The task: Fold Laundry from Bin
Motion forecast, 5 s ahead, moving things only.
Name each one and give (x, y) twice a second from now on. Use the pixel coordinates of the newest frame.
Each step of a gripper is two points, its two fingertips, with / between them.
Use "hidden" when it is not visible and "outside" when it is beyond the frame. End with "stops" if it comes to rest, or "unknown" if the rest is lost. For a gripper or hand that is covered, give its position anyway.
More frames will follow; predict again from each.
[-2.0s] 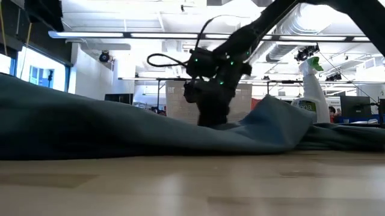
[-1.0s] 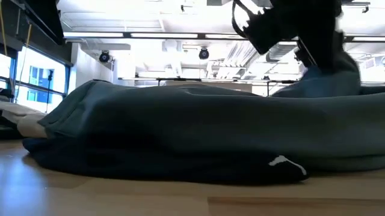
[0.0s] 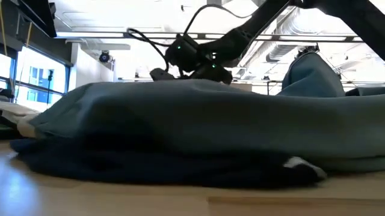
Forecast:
gray-green trousers: (220, 120) (214, 114) (234, 92) (224, 83) (206, 79) (192, 75) (192, 75) (192, 79) (192, 86) (193, 88) (194, 82)
navy garment with white logo: (164, 162) (180, 168) (146, 146) (144, 143) (149, 145) (154, 146) (154, 146) stops
robot's left gripper: (56, 37)/(54, 28) (63, 42)/(63, 38) outside outside (77, 40)/(81, 32) (102, 102)/(113, 91) (114, 133)/(126, 125) (152, 88)/(152, 88) (130, 65)/(130, 65) (97, 102)/(101, 97) (107, 108)/(114, 100)
robot's right gripper: (143, 130)/(154, 142) (153, 106)/(154, 106) outside outside outside outside outside outside (165, 5)/(165, 6) (153, 22)/(153, 24) outside

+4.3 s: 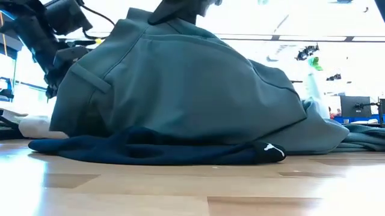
gray-green trousers: (192, 90) (194, 84) (195, 78) (196, 72) (193, 71) (190, 68) (179, 69) (168, 71) (166, 69) (158, 72) (156, 95)
navy garment with white logo: (156, 148) (156, 148) (156, 148) (156, 149) (156, 149) (156, 149) (153, 153) (150, 157) (150, 157) (153, 160) (153, 161)
robot's left gripper: (90, 112)/(92, 110) (93, 114)/(102, 107) (116, 99)/(121, 92) (110, 59)/(92, 53) (121, 103)/(98, 110) (126, 88)/(121, 90) (47, 101)/(46, 101) (34, 75)/(17, 66) (72, 68)/(65, 63) (44, 69)/(42, 68) (12, 87)/(12, 86)
robot's right gripper: (154, 26)/(154, 27) outside outside outside outside outside outside outside outside outside (89, 31)/(89, 33)

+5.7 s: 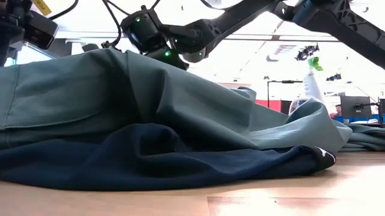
gray-green trousers: (156, 107) (156, 107) (156, 107) (156, 107) (158, 110) (161, 113) (164, 114) (171, 118) (183, 122) stops
navy garment with white logo: (153, 161) (153, 161) (153, 161) (153, 161) (153, 161) (150, 160) (147, 160) (137, 160) (117, 160) stops
robot's left gripper: outside (54, 74)/(56, 71) (52, 98)/(57, 92) (54, 130)/(64, 123) (61, 105)/(61, 104) (37, 105)/(37, 105) (58, 55)/(58, 54) (37, 136)/(37, 136) (57, 91)/(57, 91) (91, 58)/(91, 58) (96, 71)/(96, 71)
robot's right gripper: (71, 103)/(80, 109) (95, 84)/(110, 96) (211, 58)/(214, 63) (248, 47)/(252, 56) (280, 73)/(283, 80) (285, 80)/(285, 89) (310, 133)/(317, 136) (334, 149)/(334, 149) (366, 151)/(366, 151) (338, 103)/(341, 105) (282, 98)/(286, 109)

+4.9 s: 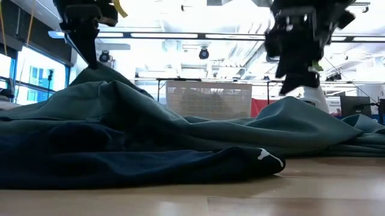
gray-green trousers: (180, 120) (184, 122) (188, 123) (192, 125) (192, 125) (192, 125) (194, 119) (196, 111) (198, 104) (199, 102) (200, 106)
navy garment with white logo: (117, 160) (122, 160) (127, 160) (132, 161) (132, 161) (132, 161) (138, 161) (145, 162) (152, 163) stops
robot's left gripper: (96, 68)/(96, 68) (103, 75)/(103, 75) (70, 103)/(70, 103) (68, 105)/(69, 105) (33, 77)/(44, 74) (40, 120)/(63, 112) (66, 144)/(79, 137) (109, 99)/(109, 99) (146, 44)/(145, 44) (158, 45)/(158, 45) (153, 49)/(152, 48)
robot's right gripper: (277, 79)/(282, 93) (365, 134)/(365, 132) (365, 124)/(365, 122) (361, 120)/(361, 118) (298, 66)/(306, 81) (269, 70)/(276, 87) (268, 70)/(273, 88) (232, 26)/(230, 50) (198, 22)/(198, 43) (180, 16)/(178, 33) (167, 45)/(167, 47)

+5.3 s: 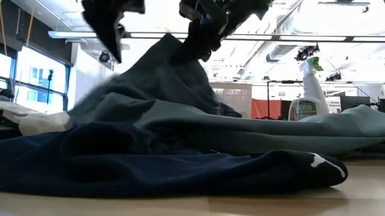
gray-green trousers: (202, 112) (202, 110) (203, 110) (203, 109) (202, 108) (199, 106) (198, 106) (198, 107) (215, 93) (238, 72) (237, 69)
navy garment with white logo: (153, 163) (153, 163) (162, 168) (164, 169) (158, 164) stops
cream garment: (73, 124) (73, 124) (83, 124) (90, 124) stops
robot's left gripper: (124, 62)/(122, 59) (100, 103)/(109, 98) (121, 140)/(130, 135) (146, 102)/(146, 102) (155, 69)/(155, 69) (152, 66)/(152, 66) (152, 64)/(152, 64) (153, 61)/(153, 61) (118, 45)/(118, 40) outside outside
robot's right gripper: (172, 62)/(172, 63) (175, 64)/(175, 64) (181, 64)/(181, 64) (184, 70)/(184, 70) (174, 63)/(174, 63) (172, 47)/(171, 54) (171, 48)/(169, 68) (165, 57)/(164, 66) (190, 31)/(190, 32) outside outside

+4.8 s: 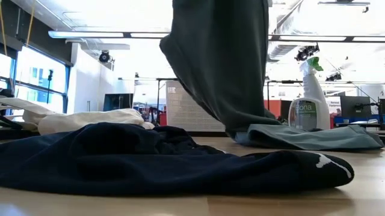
gray-green trousers: (238, 69) (236, 69) (225, 69) (225, 71) (228, 73) (232, 75) (227, 73) (227, 63) (236, 71) (244, 79) (253, 87)
navy garment with white logo: (158, 163) (158, 163) (158, 163) (158, 163) (158, 163) (158, 163) (158, 163) (158, 163) (152, 159) (147, 156) (141, 152)

